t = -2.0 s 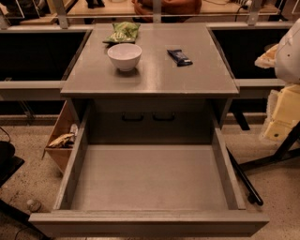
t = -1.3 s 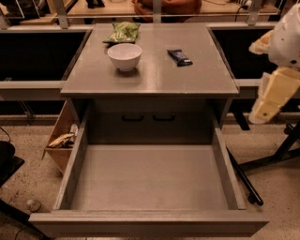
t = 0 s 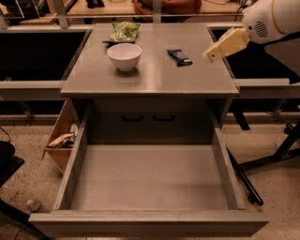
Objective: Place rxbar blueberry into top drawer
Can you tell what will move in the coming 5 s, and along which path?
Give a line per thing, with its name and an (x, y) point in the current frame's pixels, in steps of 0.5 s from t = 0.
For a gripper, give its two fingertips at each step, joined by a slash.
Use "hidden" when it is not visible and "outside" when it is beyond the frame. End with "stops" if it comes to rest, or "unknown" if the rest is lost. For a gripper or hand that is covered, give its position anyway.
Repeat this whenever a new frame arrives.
dark blue rxbar blueberry bar: (180, 58) (180, 58) (180, 58) (180, 58) (180, 58) (180, 58) (180, 57) (181, 54) (181, 53) (182, 49) (188, 36)
robot gripper: (205, 57)/(243, 16) (190, 58)/(226, 27) (172, 55)/(204, 33) (166, 53)/(194, 34) (166, 56)/(192, 38) (169, 61)/(194, 44) (172, 61)/(194, 46) (179, 57)/(187, 50) (180, 56)/(185, 50) (182, 50)/(187, 45) (189, 37)/(194, 32)

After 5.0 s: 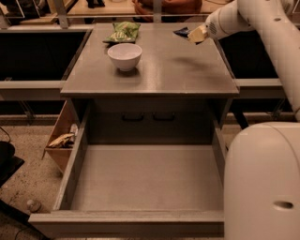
dark blue rxbar blueberry bar: (188, 36) (213, 17) (230, 45) (243, 96) (237, 115) (229, 121) (210, 139) (190, 152) (169, 165) stops
robot gripper: (189, 37)/(194, 32) (214, 22)/(221, 14) (232, 50)/(241, 41) (246, 101)/(256, 91) (242, 120)/(251, 110) (234, 127)/(243, 117) (216, 145)/(222, 135) (194, 159)/(200, 146) (172, 173)/(179, 157) stops

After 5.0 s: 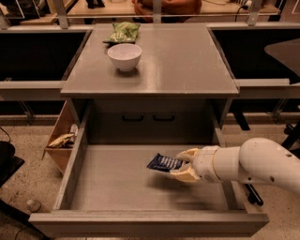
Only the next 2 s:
dark blue rxbar blueberry bar: (168, 165) (182, 183) (187, 189) stops
robot gripper: (171, 173)/(178, 156) (170, 186)/(185, 146) (169, 190)/(189, 140) (172, 181)/(191, 128) (180, 153)/(195, 100)

